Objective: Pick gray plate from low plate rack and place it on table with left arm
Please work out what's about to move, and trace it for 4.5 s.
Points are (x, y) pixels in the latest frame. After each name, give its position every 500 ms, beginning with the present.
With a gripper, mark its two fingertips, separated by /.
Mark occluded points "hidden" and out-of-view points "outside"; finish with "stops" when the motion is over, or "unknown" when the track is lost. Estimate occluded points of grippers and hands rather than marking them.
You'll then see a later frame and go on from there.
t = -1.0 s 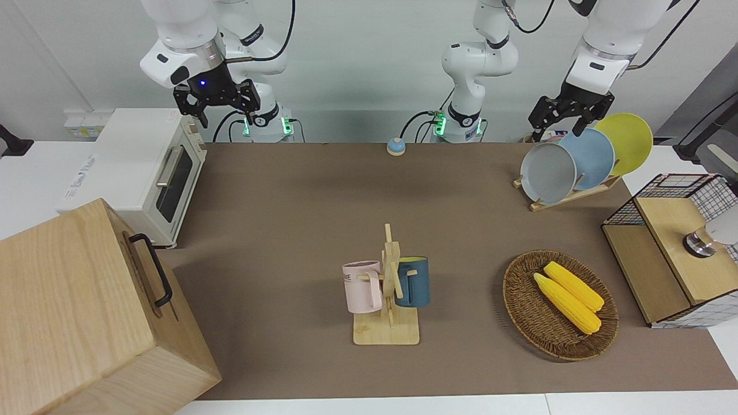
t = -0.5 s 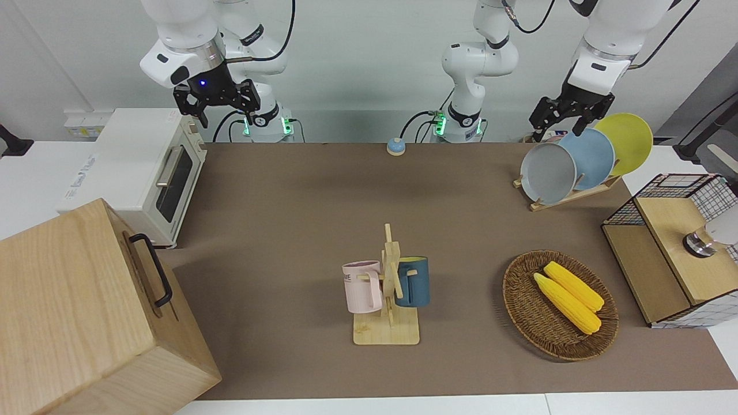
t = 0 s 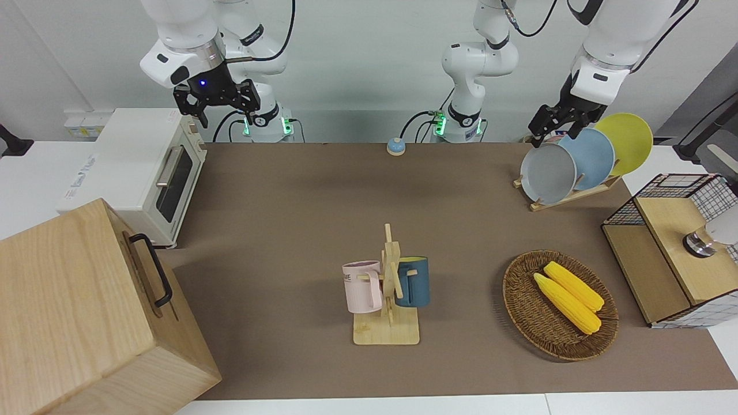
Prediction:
gray plate: (548, 173) (548, 173) (548, 173) (548, 173) (548, 173) (553, 169) (560, 165) (506, 174) (488, 183) (479, 196)
right gripper: (535, 145)/(572, 138) (544, 154)/(581, 143) (553, 158)/(593, 148) (553, 157)/(579, 150) (553, 157)/(565, 153) (558, 150)/(566, 147) (563, 143)/(569, 140) (526, 157)/(530, 159) (506, 167)/(510, 171) (495, 175)/(500, 178)

